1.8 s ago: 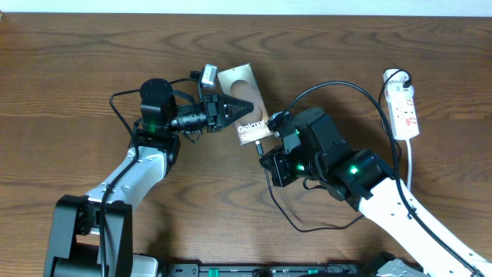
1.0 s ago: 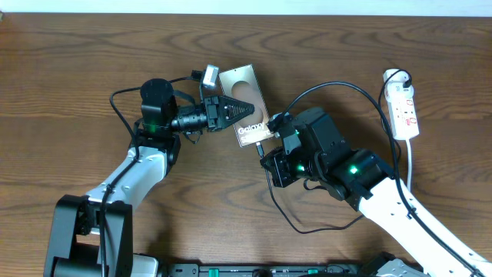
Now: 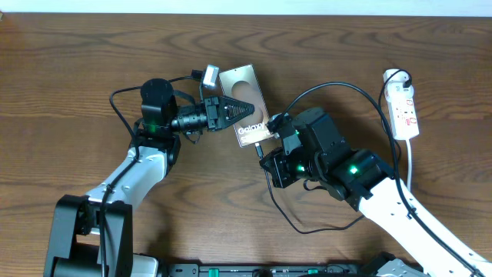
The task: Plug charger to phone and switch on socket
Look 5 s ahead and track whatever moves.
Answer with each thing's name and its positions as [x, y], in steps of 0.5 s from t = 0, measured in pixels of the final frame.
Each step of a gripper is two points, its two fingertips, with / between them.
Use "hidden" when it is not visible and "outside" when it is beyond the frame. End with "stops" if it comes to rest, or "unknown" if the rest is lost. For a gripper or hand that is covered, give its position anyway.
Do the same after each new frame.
Galaxy smartphone: [247, 105] [246, 105] [246, 104] [245, 104] [245, 103] [244, 103] [242, 100] [240, 98] [239, 96] [241, 99] [246, 106]
robot's left gripper: [253, 108]/[253, 108] [252, 108]/[253, 108] [252, 107]/[252, 107] [252, 107]/[252, 107] [252, 107]/[252, 107] [250, 105]/[251, 105] [250, 105]/[250, 105] [248, 101]/[248, 100] [246, 100]/[246, 100] [245, 97]/[245, 97] [253, 111]/[253, 111]
robot's right gripper: [262, 163]/[262, 163] [263, 161]/[263, 161] [262, 161]/[262, 161] [261, 159]/[261, 159] [263, 157]/[263, 157] [262, 152]/[262, 152] [263, 152]/[263, 152] [262, 146]/[262, 146] [259, 144]/[259, 144] [256, 141]/[257, 140] [259, 151]/[270, 146]

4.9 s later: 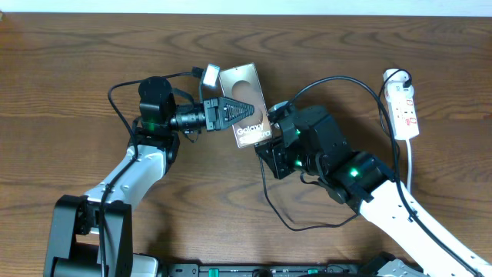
Galaxy smartphone: [246, 105] [247, 108] [248, 109] [248, 109] [248, 109] [248, 106] [253, 103] [252, 101] [252, 100] [251, 98] [246, 93]
robot's left gripper: [253, 109]/[253, 109] [254, 113]/[254, 114] [254, 113]/[254, 113] [254, 112]/[254, 113] [254, 113]/[254, 113] [254, 108]/[254, 108] [259, 106]/[260, 106] [260, 102]/[260, 101] [259, 100]/[259, 100] [259, 99]/[259, 99] [252, 94]/[253, 94]
robot's right gripper: [258, 148]/[265, 145] [279, 165]/[310, 151] [278, 164]/[316, 155] [271, 155]/[308, 147] [270, 156]/[306, 147] [255, 168]/[288, 159] [251, 166]/[284, 156] [267, 157]/[302, 145] [262, 162]/[283, 154] [268, 147]/[271, 145] [263, 138]/[263, 138]

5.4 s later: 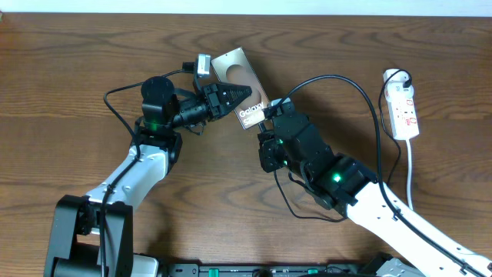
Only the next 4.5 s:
Galaxy smartphone: [242, 88] [240, 85] [238, 82] [236, 79] [233, 73] [234, 73] [244, 93] [247, 117] [250, 128] [253, 132]
black charger cable: [321, 219] [320, 217] [319, 215] [318, 213] [315, 210] [313, 209] [313, 220] [316, 234] [319, 239] [320, 241]
robot's left gripper: [250, 91]/[251, 91] [250, 91]/[251, 91] [248, 86]/[249, 86] [246, 82]/[246, 81] [242, 76]/[243, 76] [243, 76]/[244, 76] [254, 93]/[254, 93] [251, 119]/[252, 119] [249, 130]/[250, 130] [258, 135]/[258, 136]
robot's right gripper: [261, 134]/[261, 134] [261, 134]/[261, 134] [258, 128]/[258, 128] [255, 122]/[255, 122] [250, 115]/[250, 115] [245, 117]/[246, 117] [240, 136]/[255, 130] [259, 144]/[291, 131] [298, 143]/[341, 137] [304, 149]/[347, 149]

